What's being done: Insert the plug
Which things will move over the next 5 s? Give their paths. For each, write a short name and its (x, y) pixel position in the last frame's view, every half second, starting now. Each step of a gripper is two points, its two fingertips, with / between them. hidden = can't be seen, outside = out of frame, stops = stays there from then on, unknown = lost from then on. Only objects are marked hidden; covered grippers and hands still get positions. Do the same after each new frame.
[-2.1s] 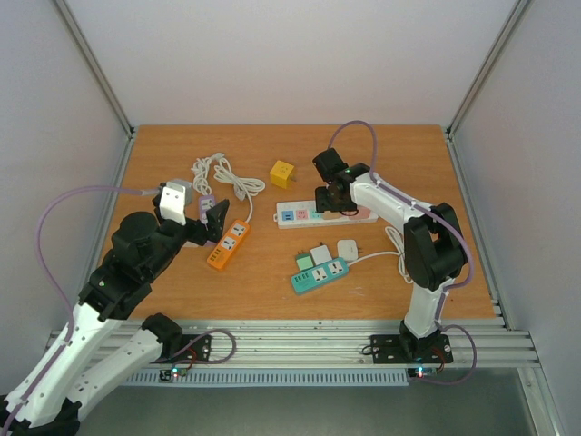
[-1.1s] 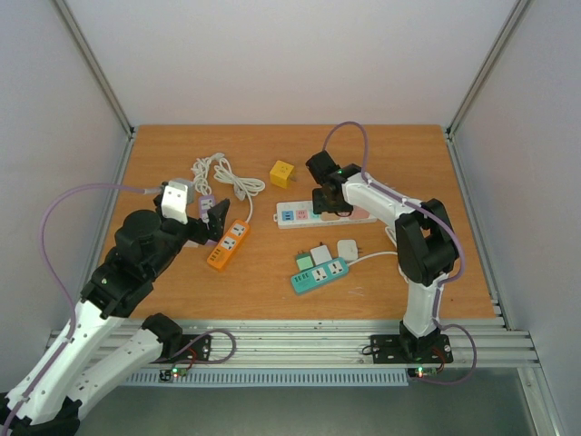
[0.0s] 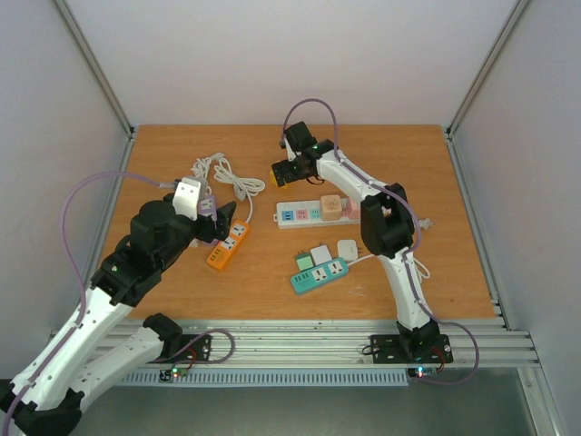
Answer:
yellow cube socket adapter: (282, 173) (282, 174) (282, 174) (285, 171) (288, 169) (278, 174) (261, 189) (262, 197) (263, 203) (263, 205) (268, 172)
robot's left gripper: (198, 192)/(234, 204) (199, 192)/(235, 204) (199, 192)/(235, 204) (200, 192)/(236, 204) (212, 194)/(245, 204) (233, 183)/(255, 192) (241, 182)/(261, 184) (254, 200)/(269, 201) (250, 203)/(267, 210) (250, 205)/(270, 213) (237, 186)/(260, 196)
robot's right gripper: (277, 182)/(298, 164) (272, 184)/(290, 165) (276, 187)/(288, 173) (279, 184)/(293, 169) (283, 187)/(296, 166) (272, 201)/(278, 176) (256, 215)/(264, 187) (259, 222)/(268, 189) (260, 225)/(266, 188) (262, 228)/(266, 200) (263, 187)/(280, 166)

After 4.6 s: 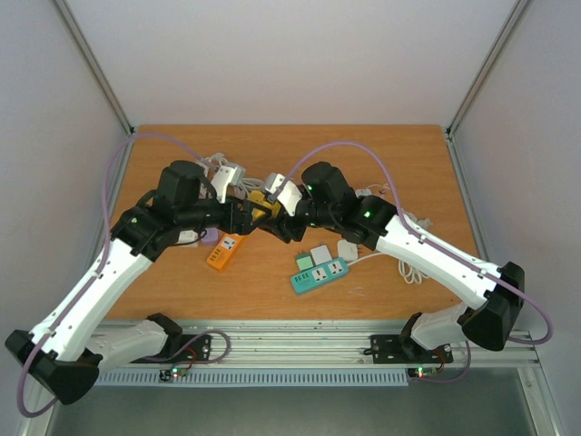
yellow cube socket adapter: (263, 205) (270, 160) (264, 156) (261, 160) (279, 177) (294, 192) (305, 193) (314, 194) hidden hidden (304, 206)
robot's left gripper: (250, 204)/(270, 213) (237, 186)/(260, 196) (248, 168)/(269, 184) (254, 159)/(275, 174) (270, 167)/(285, 186) (294, 180)/(300, 209) (299, 187)/(300, 216) (261, 157)/(286, 187) (203, 167)/(240, 176) (194, 177)/(231, 184) (197, 179)/(234, 186)
robot's right gripper: (262, 228)/(266, 200) (263, 185)/(280, 165) (257, 163)/(276, 161) (250, 169)/(269, 171) (259, 176)/(283, 177) (292, 200)/(310, 192) (297, 209)/(310, 203) (309, 202)/(328, 193) (300, 218)/(318, 206) (290, 214)/(307, 201) (293, 213)/(310, 201)

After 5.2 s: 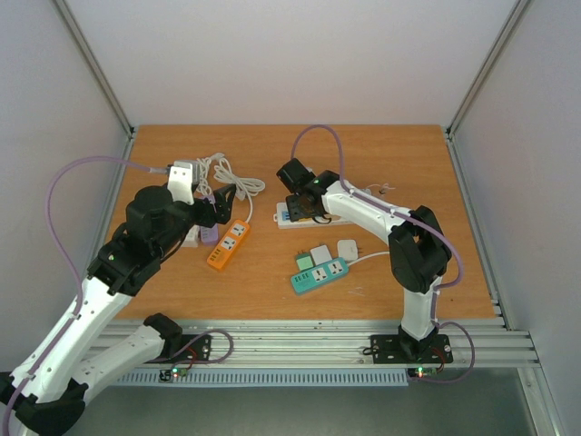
white rectangular charger plug: (320, 254) (320, 254) (320, 254) (320, 254) (320, 254) (320, 254) (320, 254) (320, 254) (320, 254) (320, 254) (306, 226)
robot's left gripper: (198, 180)/(234, 186) (198, 180)/(234, 186) (199, 181)/(235, 187) (199, 181)/(235, 188) (199, 181)/(235, 188) (200, 182)/(236, 187) (201, 182)/(237, 187) (219, 186)/(250, 193) (221, 195)/(250, 200) (220, 202)/(250, 205) (229, 204)/(257, 207)
robot's right gripper: (295, 215)/(312, 203) (294, 214)/(311, 203) (294, 214)/(311, 204) (294, 215)/(311, 205) (293, 215)/(310, 205) (291, 217)/(313, 202) (302, 218)/(329, 202) (320, 254)/(337, 244) (312, 259)/(328, 248) (311, 257)/(325, 248) (298, 231)/(314, 227)

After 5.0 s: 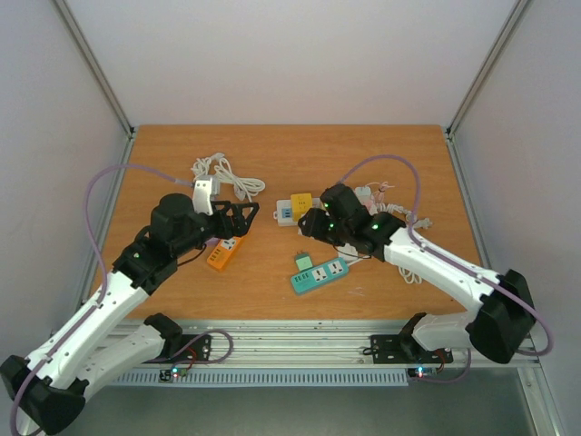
white rectangular charger plug: (307, 227) (301, 213) (296, 207) (293, 204) (295, 211) (302, 236) (321, 253) (332, 258) hidden hidden hidden
robot's left gripper: (231, 202)/(258, 206) (267, 208)/(289, 221) (282, 203)/(299, 213) (293, 201)/(301, 205) (291, 207)/(299, 212) (297, 236)/(303, 242) (322, 252)/(328, 259) (332, 262)/(337, 270) (334, 260)/(337, 269) (333, 250)/(340, 257) (306, 258)/(316, 258)
robot's right gripper: (298, 227)/(315, 225) (291, 203)/(303, 213) (288, 196)/(296, 210) (287, 195)/(295, 209) (299, 205)/(322, 221) (355, 236)/(389, 237) (375, 240)/(409, 244) (377, 240)/(406, 248) (375, 240)/(404, 247) (377, 241)/(406, 249) (380, 243)/(409, 252)

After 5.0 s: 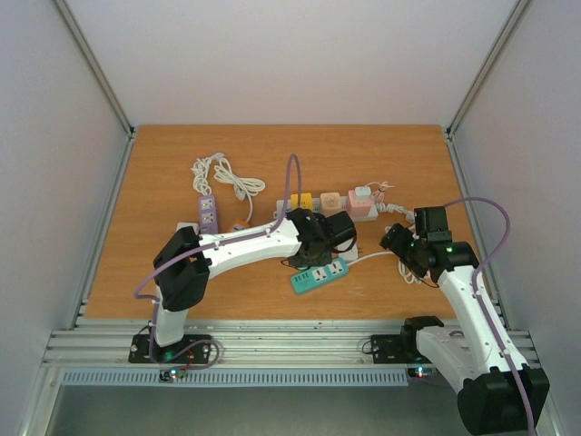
robot's left gripper: (305, 258)/(316, 258) (309, 267)/(319, 264) (315, 270)/(324, 266) (317, 275)/(326, 271) (317, 276)/(326, 272) (317, 276)/(326, 273) (303, 268)/(328, 260) (270, 236)/(305, 233) (262, 229)/(295, 235) (274, 229)/(304, 240) (276, 228)/(306, 238)
robot's right gripper: (380, 243)/(409, 252) (380, 244)/(409, 254) (380, 246)/(408, 256) (379, 248)/(408, 257) (379, 248)/(408, 258) (377, 247)/(406, 257) (377, 248)/(405, 257) (349, 250)/(379, 247) (338, 253)/(365, 242) (334, 252)/(355, 241) (334, 247)/(350, 239)

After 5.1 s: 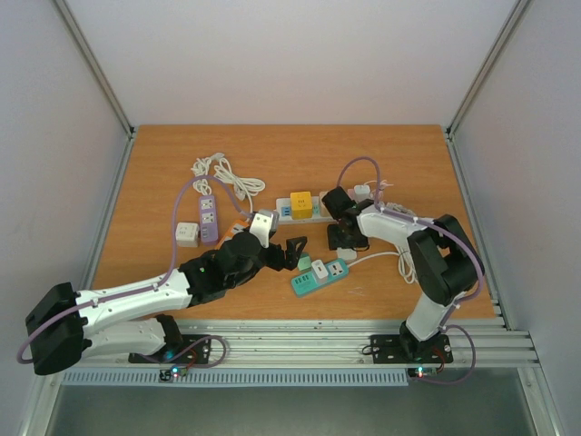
white rounded square charger plug: (346, 250) (348, 237) (346, 234) (345, 237) (344, 239) (340, 241) (317, 229) (305, 226) (304, 235) (301, 240) (301, 246)
robot's left gripper: (276, 228)/(306, 239) (285, 228)/(314, 241) (318, 231)/(340, 241) (337, 235)/(348, 239) (348, 237)/(355, 238) (343, 241)/(347, 241) (317, 230)/(321, 231) (306, 232)/(309, 232) (305, 238)/(309, 237) (303, 245)/(312, 243) (308, 252)/(311, 251)
robot's right gripper: (334, 246)/(350, 238) (339, 225)/(358, 222) (340, 220)/(358, 224) (340, 223)/(357, 227) (338, 225)/(354, 228) (333, 228)/(359, 230) (324, 239)/(347, 220) (304, 250)/(316, 216) (298, 254)/(302, 229) (300, 262)/(302, 235) (300, 264)/(301, 237)

